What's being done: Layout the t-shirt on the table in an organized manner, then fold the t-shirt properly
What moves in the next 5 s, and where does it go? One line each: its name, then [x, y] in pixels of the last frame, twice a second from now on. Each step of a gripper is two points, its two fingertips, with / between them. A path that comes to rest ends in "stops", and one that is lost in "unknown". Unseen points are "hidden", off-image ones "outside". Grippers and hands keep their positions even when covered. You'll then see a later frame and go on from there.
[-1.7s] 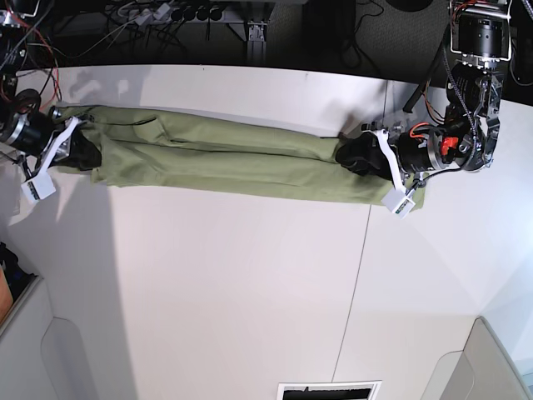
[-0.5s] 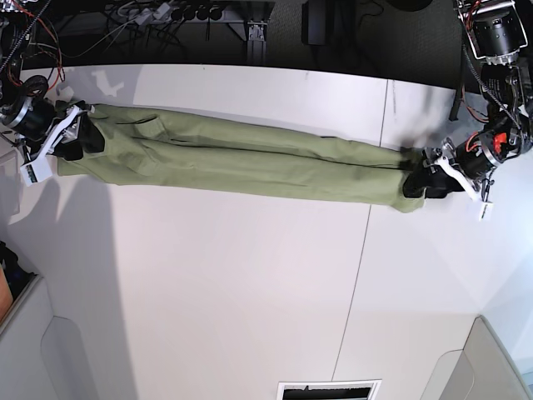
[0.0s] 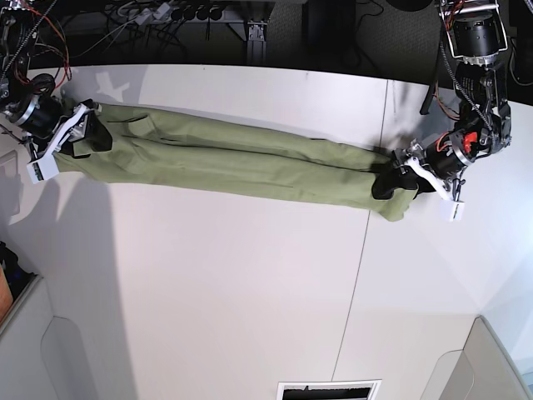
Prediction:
green t-shirt: [228, 158] [250, 164] [247, 165] [220, 160] [212, 157] [212, 157] [207, 156] [199, 154] [207, 156] [195, 163] [167, 172]
robot's left gripper: [389, 192]/[365, 186] [411, 200]/[408, 199] [403, 244]/[400, 241] [271, 195]/[268, 192] [253, 191]/[234, 169] [251, 217]/[232, 192] [289, 197]/[269, 181] [277, 186]/[257, 172] [277, 187]/[257, 173] [266, 201]/[247, 185] [285, 180]/[265, 165]
robot's right gripper: [106, 157]/[88, 162] [108, 157]/[89, 162] [109, 157]/[91, 161] [113, 152]/[95, 155] [113, 154]/[94, 157] [109, 157]/[91, 159] [80, 178]/[63, 178] [72, 160]/[49, 157] [126, 144]/[103, 142] [97, 150]/[95, 150] [59, 169]/[57, 169]

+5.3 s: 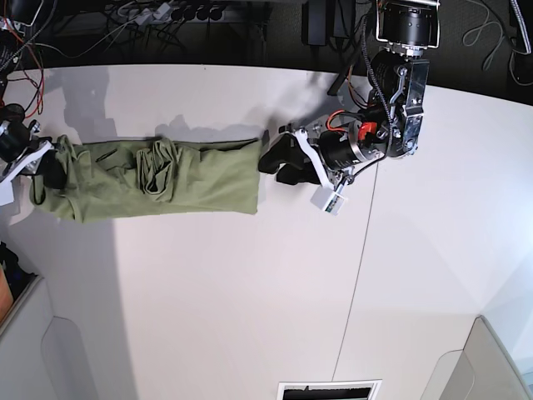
green t-shirt: [150, 178] [184, 188] [207, 190] [207, 189] [207, 188] [209, 186] [210, 184] [215, 177] [237, 165] [254, 161] [257, 160]
robot's left gripper: [275, 177]/[256, 164] [253, 166]/[235, 150] [254, 166]/[235, 150] [285, 177]/[266, 166] [299, 182]/[282, 171] [323, 200]/[306, 186] [247, 200]/[239, 189] [228, 151]/[220, 141] [279, 167]/[272, 157] [282, 202]/[274, 191] [257, 191]/[250, 178]
robot's right gripper: [58, 194]/[55, 194] [139, 223]/[137, 223] [233, 188]/[215, 196] [239, 199]/[218, 212] [227, 234]/[205, 249] [185, 266]/[161, 278] [163, 258]/[163, 258] [179, 232]/[179, 232] [192, 172]/[192, 172] [226, 147]/[226, 147] [144, 176]/[144, 176]

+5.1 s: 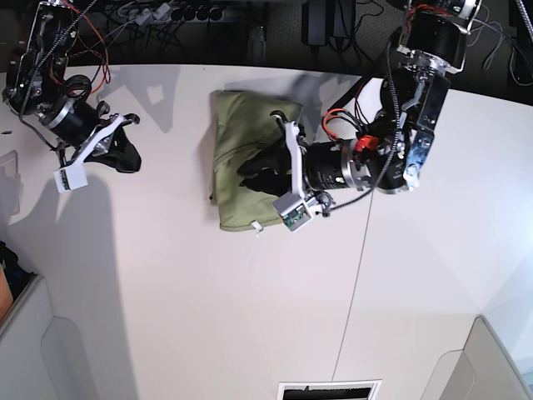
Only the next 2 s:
robot's left gripper: [242, 183]/[234, 170] [246, 171]/[238, 162] [236, 168]/[228, 154] [344, 101]/[333, 90] [379, 19]/[370, 11]
robot's right gripper: [132, 177]/[132, 177] [127, 174]/[127, 174] [123, 168]/[122, 168] [111, 101]/[111, 101] [115, 10]/[115, 10]

